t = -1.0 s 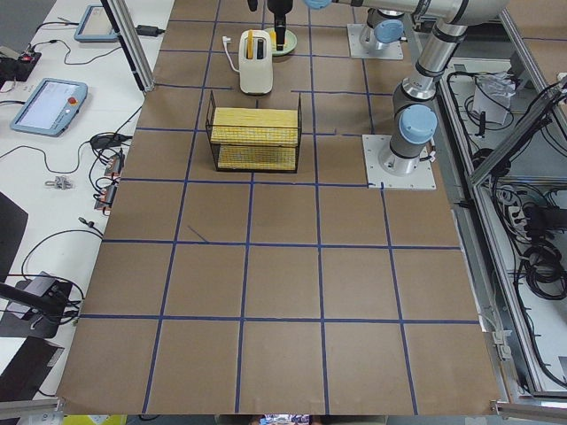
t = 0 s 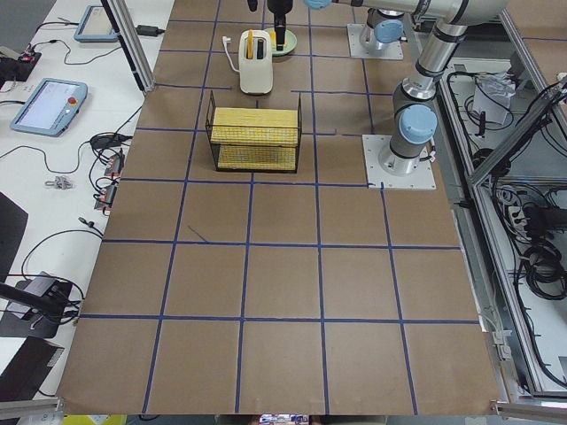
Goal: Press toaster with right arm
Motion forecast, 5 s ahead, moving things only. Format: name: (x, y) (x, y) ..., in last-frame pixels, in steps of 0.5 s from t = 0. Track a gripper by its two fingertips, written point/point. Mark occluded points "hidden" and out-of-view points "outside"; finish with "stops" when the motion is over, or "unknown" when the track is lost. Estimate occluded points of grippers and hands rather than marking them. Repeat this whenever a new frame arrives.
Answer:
left gripper: (252, 11)/(254, 11) (252, 11)/(254, 11) (252, 11)/(254, 11) (254, 15)/(256, 15) (258, 22)/(259, 22) (256, 27)/(259, 27) (256, 31)/(258, 31) (255, 35)/(258, 35) (255, 37)/(258, 37) stops

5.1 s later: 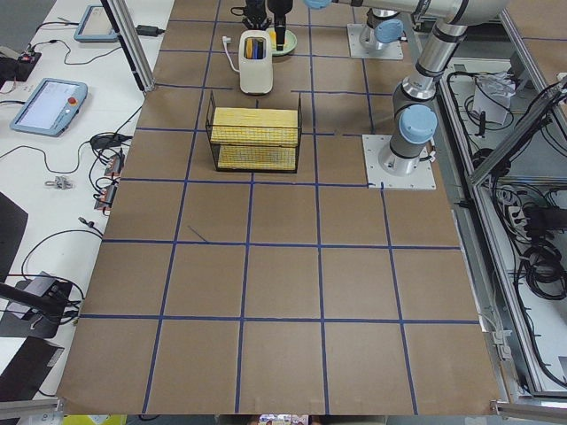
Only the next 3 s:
left gripper: (255, 40)/(258, 40) (257, 27)/(260, 27) (259, 14)/(261, 14) (256, 13)/(259, 13) (254, 12)/(256, 12) stops

